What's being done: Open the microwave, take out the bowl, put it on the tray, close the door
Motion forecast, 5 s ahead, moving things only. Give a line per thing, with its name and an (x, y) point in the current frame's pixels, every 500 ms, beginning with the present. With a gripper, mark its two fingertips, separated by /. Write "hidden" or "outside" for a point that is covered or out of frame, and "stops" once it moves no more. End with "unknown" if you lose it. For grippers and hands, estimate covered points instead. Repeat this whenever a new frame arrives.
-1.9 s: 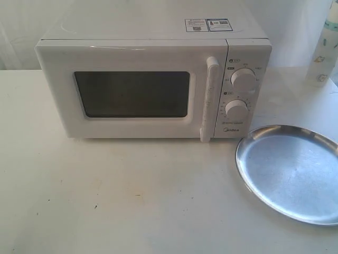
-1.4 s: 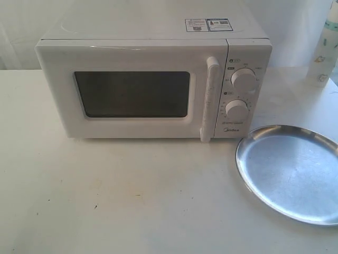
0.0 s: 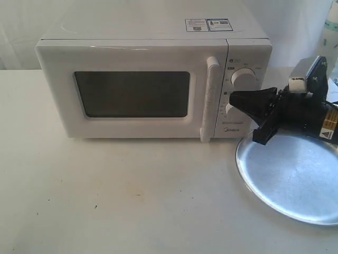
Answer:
white microwave door: (132, 89) (132, 91) (132, 93) (132, 99) (128, 109) (117, 123) (105, 132) (111, 130) (63, 152) (29, 153) (29, 153)
robot's right gripper: (206, 100)/(207, 98) (170, 127)/(186, 101) (172, 126)/(177, 118) (166, 151)/(168, 142) (169, 181)/(173, 160) (168, 249)/(166, 224) (118, 234)/(114, 180) (165, 81)/(179, 67) (104, 143)/(113, 119) (81, 130)/(98, 90) (89, 120)/(104, 92)

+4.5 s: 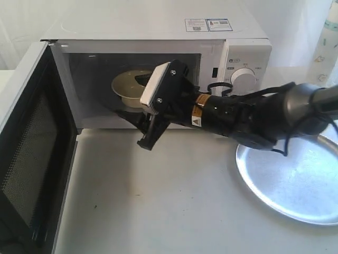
white microwave door: (29, 153) (29, 153) (29, 153) (29, 153) (29, 153) (29, 153) (29, 153) (29, 153) (42, 151) (70, 147) (105, 125)
cream bowl: (138, 88) hidden hidden (109, 128) (264, 139) (295, 125) hidden hidden hidden hidden hidden
robot's right gripper: (81, 130)/(98, 90) (89, 120)/(104, 92) (87, 109)/(88, 107) (61, 195)/(61, 192) (221, 175)/(222, 173) (250, 148)/(251, 146) (249, 152)/(261, 136) (204, 141)/(216, 125) outside outside (36, 29)/(36, 29)

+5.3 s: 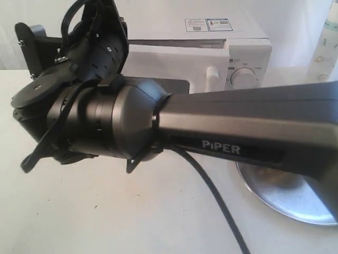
robot's right gripper: (67, 29)/(67, 29) (167, 14)/(167, 14) outside outside (175, 25)/(175, 24) (198, 20)/(198, 20) (246, 3)/(246, 3) (229, 99)/(229, 99) (227, 174)/(227, 174) (236, 174)/(236, 174) (330, 175)/(330, 175)

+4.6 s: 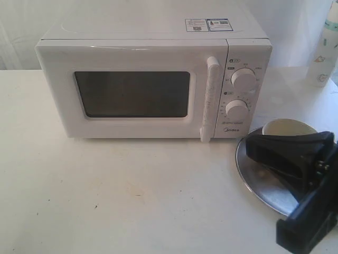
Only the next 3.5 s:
robot's right gripper: (248, 174)/(248, 174) outside outside outside outside outside stops

